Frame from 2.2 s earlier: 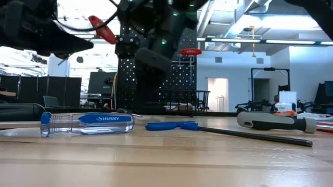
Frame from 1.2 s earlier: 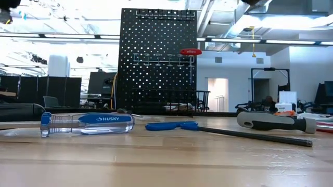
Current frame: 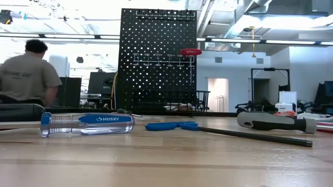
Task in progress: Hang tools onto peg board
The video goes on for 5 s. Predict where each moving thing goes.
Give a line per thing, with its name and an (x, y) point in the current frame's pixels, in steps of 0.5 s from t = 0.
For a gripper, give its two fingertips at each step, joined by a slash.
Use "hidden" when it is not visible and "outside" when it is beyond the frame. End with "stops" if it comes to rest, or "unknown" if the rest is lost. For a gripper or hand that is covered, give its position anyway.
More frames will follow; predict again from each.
red T-handle hex key: hidden hidden hidden hidden hidden (179, 7) (176, 24) (177, 34) (179, 30) (179, 34) (178, 41)
robot's right gripper: outside outside outside outside outside (173, 1)/(175, 2) (171, 18)/(173, 18) (174, 26)/(176, 26) (176, 18)/(178, 19) (177, 31)/(179, 31) (178, 36)/(180, 36)

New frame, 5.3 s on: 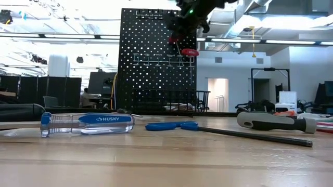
red T-handle hex key: (177, 46) (176, 46) (178, 52) (180, 59) stops
red T-handle hex key: (324, 128) (324, 128) (324, 128) (324, 128) (324, 128) (324, 128) (324, 128) hidden (245, 123) (237, 122) (229, 121)
robot's right gripper: (172, 40)/(175, 40) (171, 37)/(174, 38) (176, 46)/(179, 45) (173, 40)/(181, 39) (189, 40)/(192, 39) (278, 78)/(277, 80) outside (249, 106)/(257, 108) (218, 75)/(223, 78) (266, 113)/(271, 112) (248, 136)/(254, 133)

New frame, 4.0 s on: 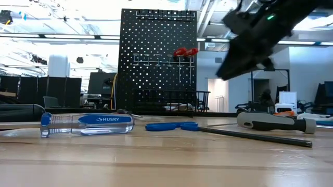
red T-handle hex key: (245, 123) (237, 122) (229, 121) (199, 85) (158, 20) (151, 4) (140, 6) (130, 9) hidden hidden (126, 20)
blue T-handle hex key: (213, 131) (213, 131) (213, 131) (201, 129) (183, 125) stops
robot's left gripper: outside outside outside (122, 2)/outside (135, 14)/(136, 15) (133, 10)/(137, 12) (136, 13)/(139, 15) (136, 16)/(137, 16) (125, 2)/(125, 2) (120, 3)/(120, 3) (134, 32)/(134, 32)
robot's right gripper: (218, 75)/(223, 78) (266, 113)/(271, 112) (248, 136)/(254, 133) (207, 83)/(208, 82) (166, 13)/(168, 12) (165, 8)/(167, 7) (148, 13)/(150, 12) (138, 13)/(139, 12) (137, 10)/(141, 5) outside (147, 23)/(147, 16)

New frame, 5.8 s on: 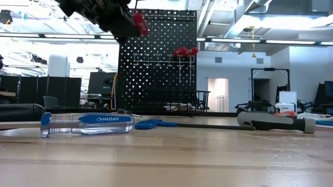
red T-handle hex key: (136, 26) (139, 35) (139, 22) (139, 18) (138, 15) (140, 17) (141, 19) (143, 22) (145, 26) (142, 18) (140, 17)
robot's left gripper: (135, 34)/(135, 34) (139, 43)/(139, 43) (138, 30)/(138, 30) (137, 30)/(137, 30) (133, 30)/(132, 30) (132, 20)/(130, 19) (132, 17)/(129, 16) (136, 31)/(133, 28) (134, 16)/(131, 12) (143, 10)/(139, 4) (145, 10)/(143, 6)
robot's right gripper: outside (146, 16)/(152, 21) (141, 30)/(146, 36) (138, 26)/(140, 28) (142, 21)/(143, 22) (146, 25)/(147, 26) (149, 29)/(149, 30) (149, 29)/(149, 30) (151, 32)/(151, 33) (148, 28)/(149, 29) (147, 25)/(147, 26)

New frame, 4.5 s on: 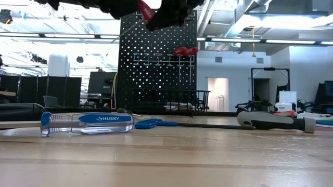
red T-handle hex key: (142, 18) (140, 17) (137, 11) (134, 8) hidden hidden hidden hidden hidden (167, 24) (169, 40)
robot's left gripper: (143, 10)/(139, 4) (145, 10)/(143, 6) (146, 10)/(145, 9) outside outside outside outside outside outside stops
robot's right gripper: (148, 28)/(149, 29) (147, 25)/(147, 26) (146, 24)/(147, 25) (140, 28)/(143, 30) outside outside outside outside outside (169, 18)/(170, 18) (169, 34)/(171, 34)

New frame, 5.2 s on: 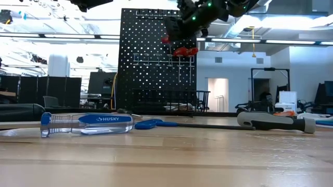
red T-handle hex key: (170, 46) (170, 58) stops
red T-handle hex key: (118, 114) (118, 114) (118, 114) (118, 114) (118, 114) (118, 114) (108, 111) (95, 70) (83, 28) (97, 26) (134, 17)
robot's left gripper: outside outside (110, 40)/(107, 39) (107, 93)/(106, 94) (100, 106)/(99, 108) (104, 118)/(103, 120) (100, 107)/(100, 107) (91, 53)/(91, 52) (84, 29)/(84, 29) (87, 34)/(87, 34) (85, 99)/(76, 97)
robot's right gripper: (170, 39)/(173, 39) (168, 24)/(176, 24) (149, 19)/(150, 24) (122, 47)/(124, 54) (122, 46)/(124, 53) (122, 48)/(125, 55) (145, 49)/(147, 53) (124, 55)/(128, 58) (97, 35)/(105, 28) (94, 26)/(96, 25) (142, 14)/(144, 15)

